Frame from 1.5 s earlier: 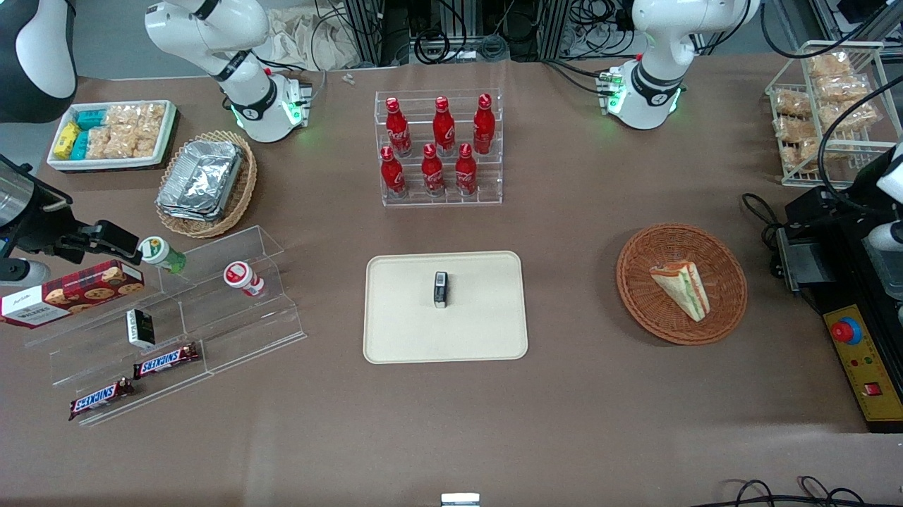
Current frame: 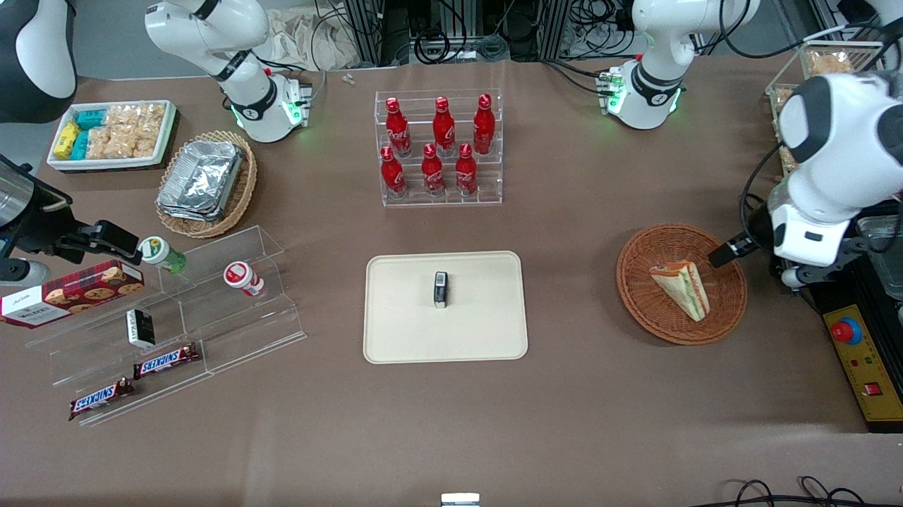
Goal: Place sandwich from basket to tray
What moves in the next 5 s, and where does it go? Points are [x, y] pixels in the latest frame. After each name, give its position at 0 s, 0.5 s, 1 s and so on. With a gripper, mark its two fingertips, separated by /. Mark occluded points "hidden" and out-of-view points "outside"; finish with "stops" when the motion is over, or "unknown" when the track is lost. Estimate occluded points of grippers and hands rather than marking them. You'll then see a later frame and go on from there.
triangular sandwich: [683, 289] [683, 289] [683, 289] [683, 289] [683, 289] [683, 289] [684, 288] [698, 286] [705, 284] [648, 290] [591, 297]
gripper: [714, 265]/[751, 243] [692, 277]/[716, 250] [679, 286]/[701, 258] [677, 288]/[697, 261] [673, 291]/[693, 264] [672, 291]/[691, 265] [671, 292]/[691, 266] [675, 287]/[684, 276] [707, 277]/[712, 271] [747, 251]/[757, 246] [614, 250]/[624, 248]

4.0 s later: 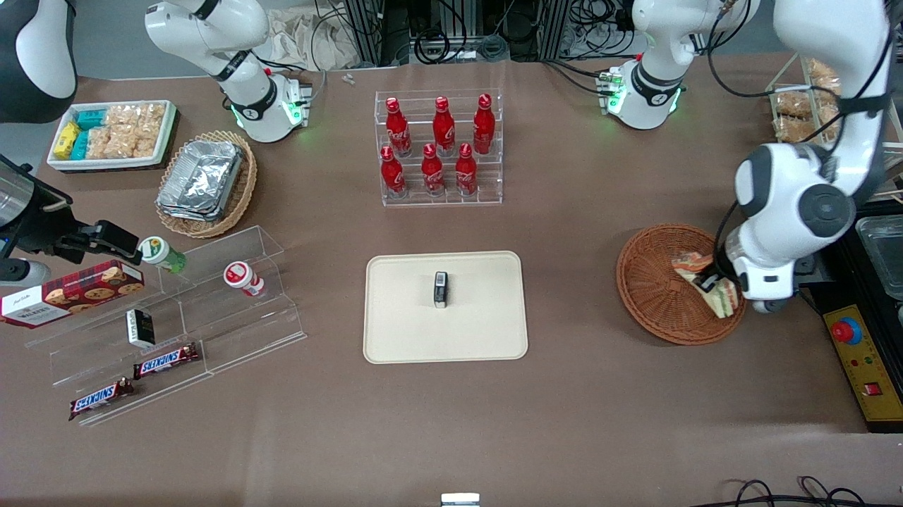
triangular sandwich: [710, 283] [653, 290] [596, 296] [539, 303] [513, 318] [500, 313] stops
gripper: [701, 279]/[707, 272] [751, 252]/[761, 246] [625, 246]/[636, 244] [531, 283]/[540, 281] [505, 307]/[513, 305] [494, 303]/[501, 302] [485, 310]/[514, 302] [524, 313]/[564, 295] [576, 297]/[622, 283] [673, 264]/[724, 259] unknown

